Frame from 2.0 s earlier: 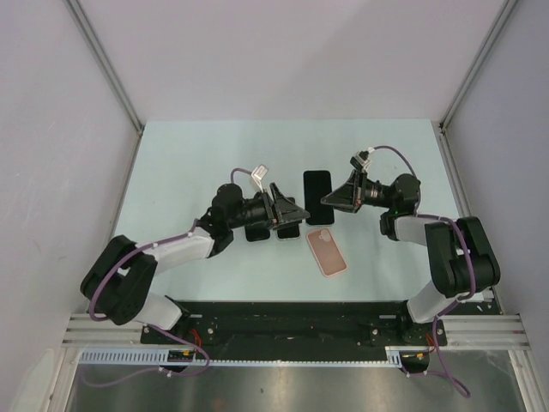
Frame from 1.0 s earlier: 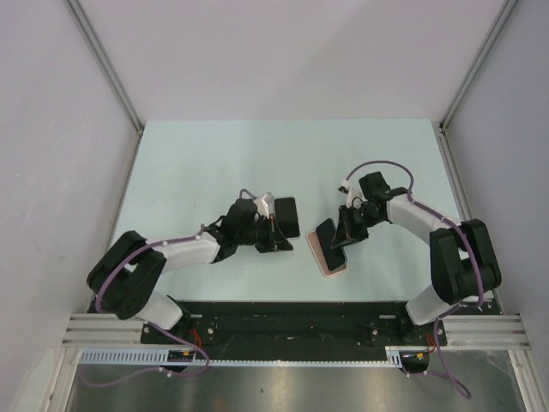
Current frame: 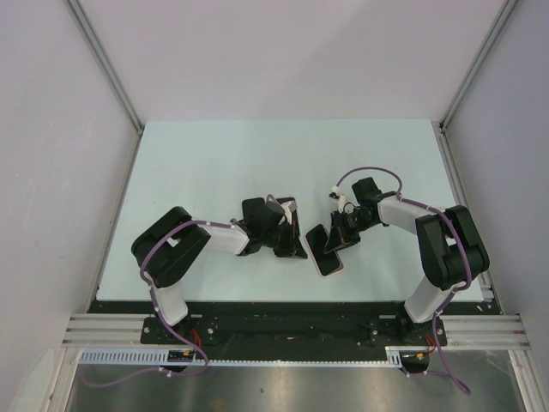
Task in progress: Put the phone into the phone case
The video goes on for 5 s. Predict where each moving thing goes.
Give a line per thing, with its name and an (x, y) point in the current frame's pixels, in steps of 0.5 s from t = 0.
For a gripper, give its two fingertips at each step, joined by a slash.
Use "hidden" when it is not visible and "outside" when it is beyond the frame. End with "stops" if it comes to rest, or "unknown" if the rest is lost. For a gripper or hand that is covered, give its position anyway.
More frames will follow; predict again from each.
robot's left gripper: (307, 256)/(307, 256) (309, 255)/(309, 255) (309, 255)/(309, 255) (304, 252)/(310, 251) (303, 248)/(313, 247) (303, 250)/(313, 249) (307, 250)/(317, 249) (307, 249)/(316, 249) stops
robot's right gripper: (326, 252)/(326, 252) (324, 252)/(326, 253) (327, 253)/(339, 253) (327, 244)/(350, 246) (336, 226)/(356, 235) (334, 237)/(344, 240) (328, 248)/(333, 249) (325, 249)/(335, 251) (323, 254)/(332, 257) (324, 250)/(331, 254) (325, 246)/(331, 251)

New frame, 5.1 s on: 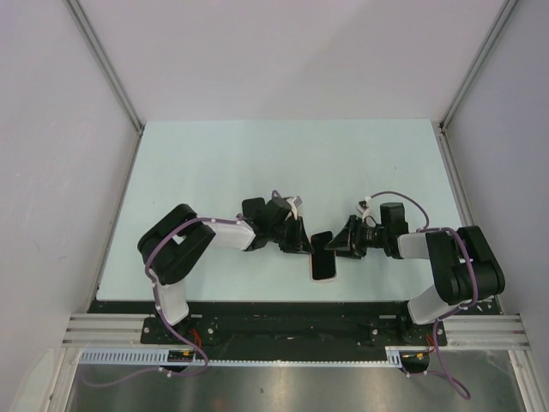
black phone: (323, 255) (322, 255) (322, 255) (322, 256) (322, 241) (317, 233) (315, 228) (311, 222) (311, 220) (310, 220) (306, 235)
pink phone case: (323, 256) (322, 256) (322, 256) (322, 257) (322, 242) (317, 233) (315, 228) (311, 222) (311, 220) (310, 220) (306, 235)
robot's left gripper: (311, 252)/(313, 252) (311, 255)/(314, 255) (310, 256)/(314, 255) (311, 256)/(315, 256) (298, 247)/(312, 246) (302, 240)/(312, 240) (311, 238)/(312, 238) (306, 231)/(306, 231) (306, 227)/(306, 227) (305, 228)/(306, 228) (300, 245)/(301, 245)
robot's right gripper: (325, 246)/(331, 251) (327, 248)/(330, 251) (327, 249)/(328, 250) (321, 253)/(323, 255) (323, 241)/(324, 242) (317, 230)/(317, 231) (317, 228)/(316, 230) (316, 238)/(316, 239) (315, 238)/(316, 239) (315, 236)/(316, 238) (316, 220)/(318, 222)

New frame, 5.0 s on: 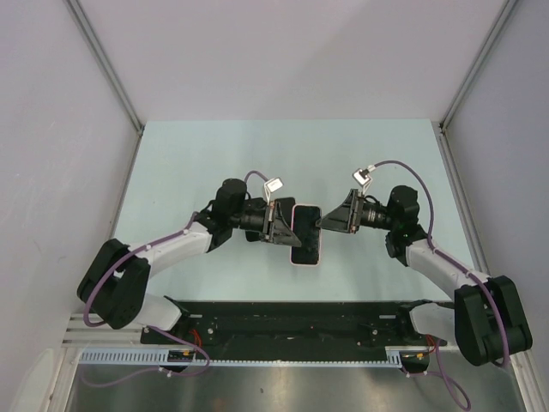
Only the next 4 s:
black phone: (306, 234) (305, 245) (304, 246) (306, 244) (312, 234) (320, 217) stops
pink phone case: (306, 234) (305, 245) (304, 246) (306, 244) (312, 234) (320, 217) stops
robot's left gripper: (301, 244)/(301, 244) (299, 253)/(299, 253) (298, 255)/(299, 255) (300, 252)/(300, 252) (304, 245)/(304, 245) (316, 224)/(317, 224) (320, 224)/(321, 223) (311, 227)/(325, 221) (295, 198)/(318, 197)
robot's right gripper: (316, 222)/(318, 223) (316, 217)/(317, 218) (315, 221)/(315, 221) (311, 226)/(313, 227) (316, 221)/(322, 224) (338, 219)/(355, 225) (342, 223)/(360, 230) (344, 222)/(364, 230) (345, 217)/(364, 226)

